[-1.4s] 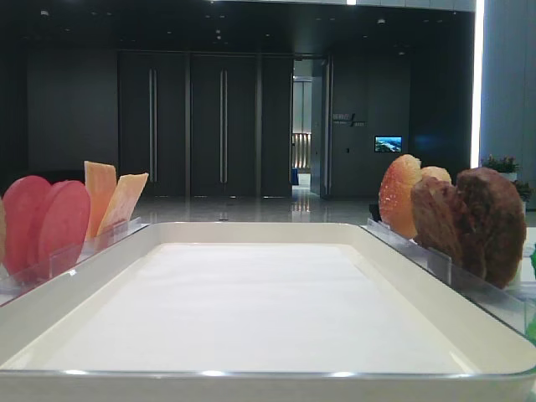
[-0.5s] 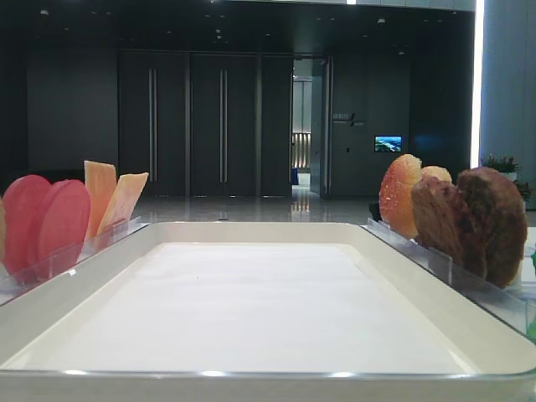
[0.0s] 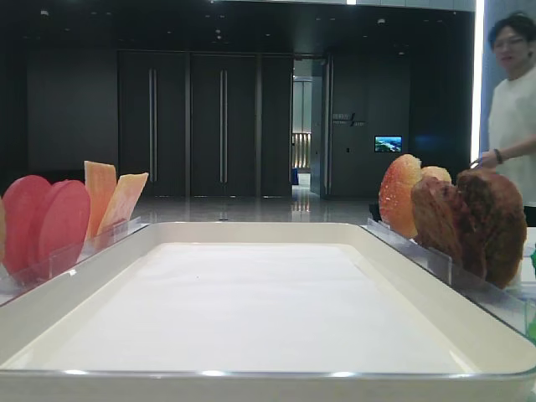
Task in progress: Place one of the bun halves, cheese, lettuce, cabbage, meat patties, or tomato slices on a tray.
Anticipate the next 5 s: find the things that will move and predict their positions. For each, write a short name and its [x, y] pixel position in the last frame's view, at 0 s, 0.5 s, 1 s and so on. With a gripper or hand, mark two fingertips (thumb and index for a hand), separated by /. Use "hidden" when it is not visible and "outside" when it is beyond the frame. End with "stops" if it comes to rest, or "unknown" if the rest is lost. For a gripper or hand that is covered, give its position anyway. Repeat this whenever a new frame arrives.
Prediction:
passerby's hand with bracelet: [476, 161]/[472, 168] [361, 175]/[360, 182] [245, 190]/[248, 195] [153, 202]/[158, 206] outside outside outside outside outside outside outside
robot's left gripper: outside outside outside outside outside outside outside outside outside outside/[1, 192] outside

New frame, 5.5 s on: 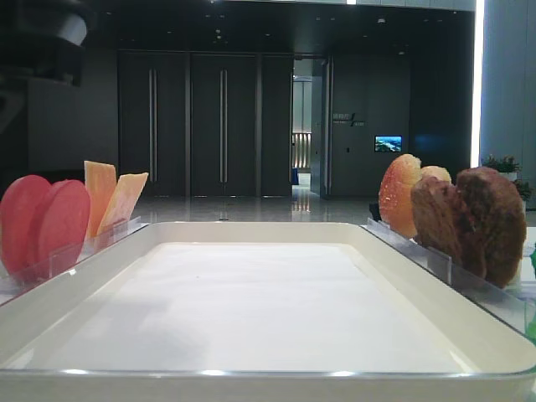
bottom bun half: hidden hidden hidden hidden [201, 95] [266, 176] [306, 239] [300, 263] [286, 274] [271, 299] [269, 307]
robot's left gripper: outside outside outside outside [179, 88]/[198, 79] [260, 173]/[277, 162] [283, 231]/[299, 220] [282, 251]/[298, 241] [256, 262]/[275, 251] [193, 282]/[276, 240] [137, 242]/[226, 207]

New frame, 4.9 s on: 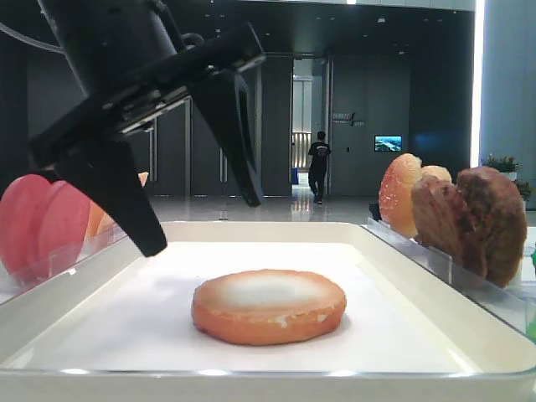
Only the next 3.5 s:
robot's left gripper: [163, 256]/[250, 216] [9, 159]/[98, 143] outside outside outside outside outside outside

